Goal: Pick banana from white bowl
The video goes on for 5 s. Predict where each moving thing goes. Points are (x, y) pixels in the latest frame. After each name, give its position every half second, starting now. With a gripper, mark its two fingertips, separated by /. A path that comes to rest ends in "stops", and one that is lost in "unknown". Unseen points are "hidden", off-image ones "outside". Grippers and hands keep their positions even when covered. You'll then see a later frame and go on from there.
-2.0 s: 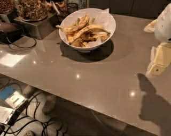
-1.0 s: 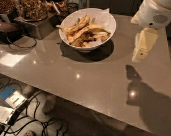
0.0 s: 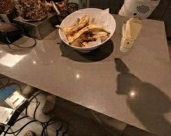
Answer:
robot gripper: (123, 50)/(120, 14) (112, 39)/(108, 7) (105, 32)/(102, 1) (101, 30)/(100, 1) (95, 30)/(95, 4) (91, 29)/(93, 7) (91, 28)/(93, 9) (92, 29)/(94, 11) (95, 31)/(95, 14) (94, 33)/(95, 17) (94, 34)/(95, 19)

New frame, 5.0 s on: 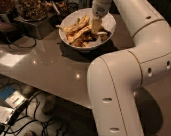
spotted yellow banana: (88, 32) (88, 32) (89, 30) (90, 29) (91, 29) (93, 27) (96, 24) (96, 25) (97, 26) (98, 30) (97, 33)
robot gripper: (94, 34)/(95, 19) (94, 34)/(94, 25) (95, 31)/(96, 23) (97, 29)/(97, 20) (98, 29)/(98, 20) (100, 27)/(100, 17) (104, 24)/(103, 14) (105, 25)/(104, 15) (105, 26)/(104, 16) (106, 31)/(105, 20) (105, 34)/(104, 23)

